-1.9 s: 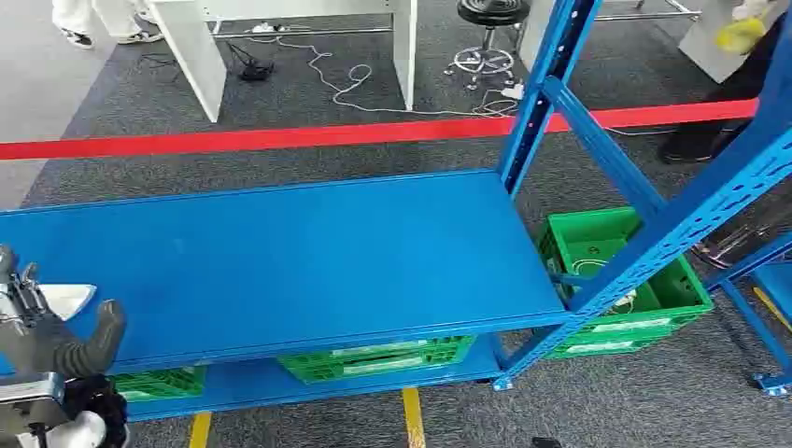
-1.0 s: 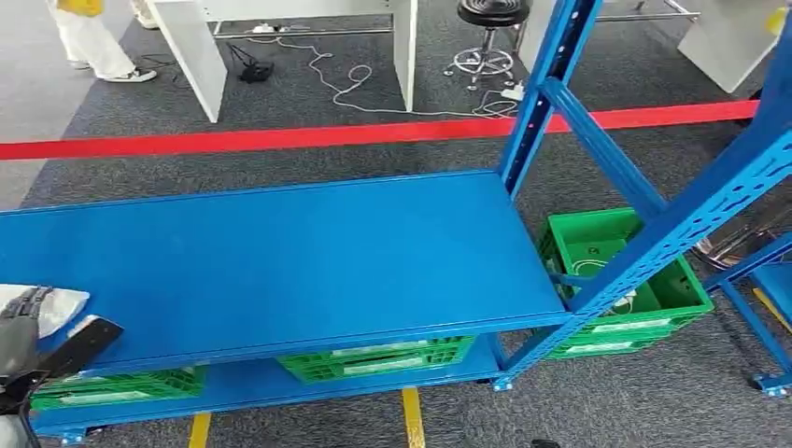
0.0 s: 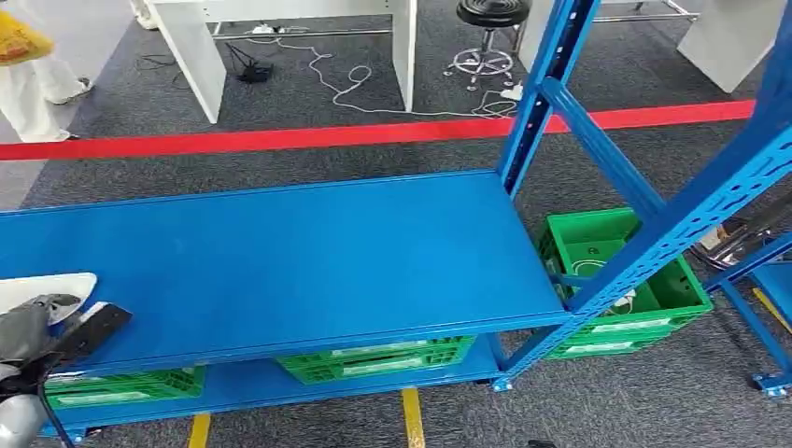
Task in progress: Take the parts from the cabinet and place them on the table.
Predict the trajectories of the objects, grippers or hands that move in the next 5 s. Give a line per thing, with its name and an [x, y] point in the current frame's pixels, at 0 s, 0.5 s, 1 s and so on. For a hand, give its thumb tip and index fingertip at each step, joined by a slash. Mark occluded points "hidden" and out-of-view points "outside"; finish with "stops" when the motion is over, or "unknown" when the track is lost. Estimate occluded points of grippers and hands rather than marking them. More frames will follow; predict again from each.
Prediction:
white curved plastic part: [33, 298] [30, 287] [51, 266] [72, 245] [70, 244] [60, 248] [53, 252] [54, 256] [55, 260] [55, 264] [51, 269]
left robot hand: [77, 322]/[77, 299] [67, 308]/[62, 290] [65, 289]/[40, 275] [63, 270]/[19, 260] [65, 272]/[15, 261] [67, 280]/[15, 266] [69, 287]/[15, 271] [69, 291]/[15, 275] [68, 296]/[15, 279] [67, 300]/[14, 283] [62, 303]/[12, 287]

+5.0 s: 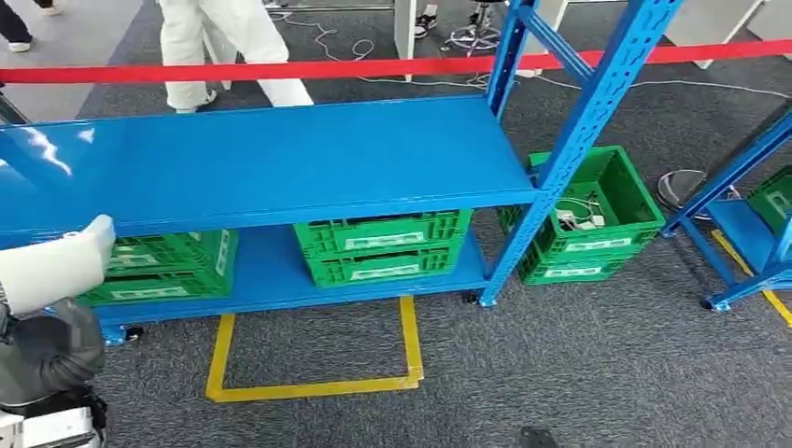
white curved plastic part: [51, 269] [47, 270] [42, 274] [41, 277] [39, 280] [38, 283] [37, 286] [34, 285] [28, 281] [27, 276] [22, 269]
left robot hand: [62, 303]/[12, 287] [57, 304]/[11, 290] [52, 312]/[9, 295] [48, 315]/[7, 298] [43, 318]/[6, 301] [39, 321]/[5, 304] [37, 324]/[4, 307] [33, 324]/[2, 306] [27, 321]/[0, 304] [21, 322]/[0, 302] [7, 318]/[0, 297]
person's hand: outside outside outside outside outside outside outside outside [84, 160]/[72, 167] [88, 122]/[77, 126] [110, 95]/[101, 94]

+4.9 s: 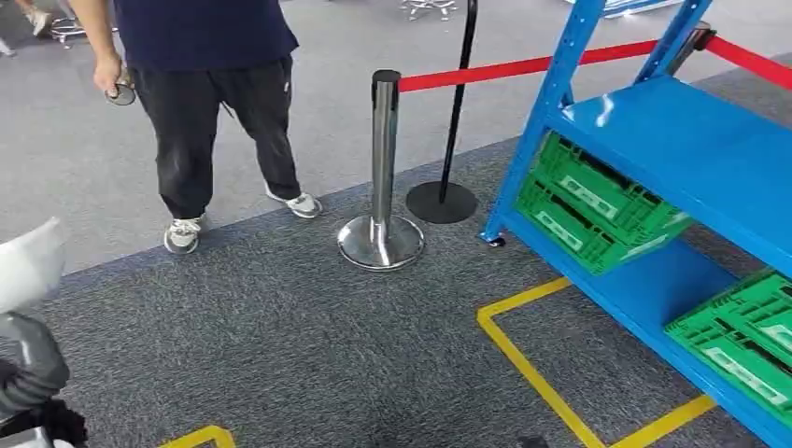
white curved plastic part: [22, 269] hidden hidden hidden hidden hidden hidden hidden hidden hidden [5, 256]
person's hand: [114, 95]/[104, 94] [97, 96]/[90, 93] [112, 97]/[108, 92] [184, 91]/[180, 87] [258, 80]/[256, 76] [326, 74]/[326, 70] [404, 70]/[406, 67] [430, 72]/[431, 68] [454, 73]/[456, 70] [477, 73]/[479, 70] [499, 73]/[501, 71]

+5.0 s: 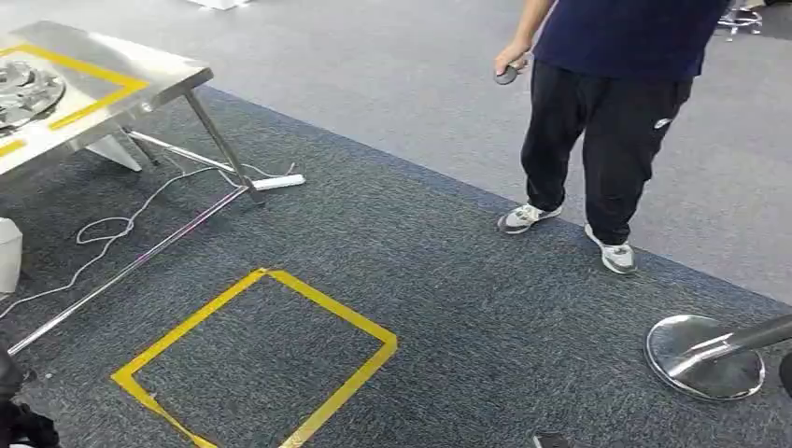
white curved plastic part: [5, 256] hidden hidden hidden hidden hidden hidden hidden [2, 277] hidden hidden
person's hand: [499, 73]/[501, 71] [613, 98]/[621, 97] [697, 113]/[709, 113] outside outside outside outside outside outside outside outside

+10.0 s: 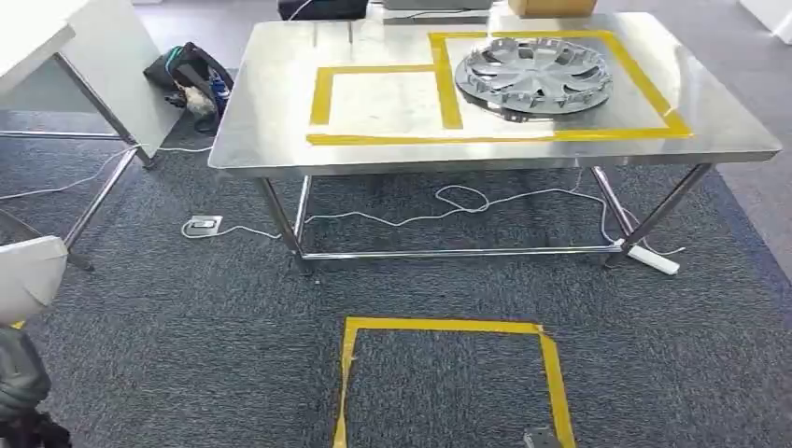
left robot hand: [4, 327]/[0, 303] [2, 338]/[0, 309] [0, 349]/[0, 317] [0, 352]/[0, 317] [0, 351]/[0, 318] [0, 350]/[0, 317] [0, 349]/[0, 315] [0, 347]/[0, 313] [0, 340]/[0, 311] [2, 331]/[0, 307] [8, 326]/[0, 303]

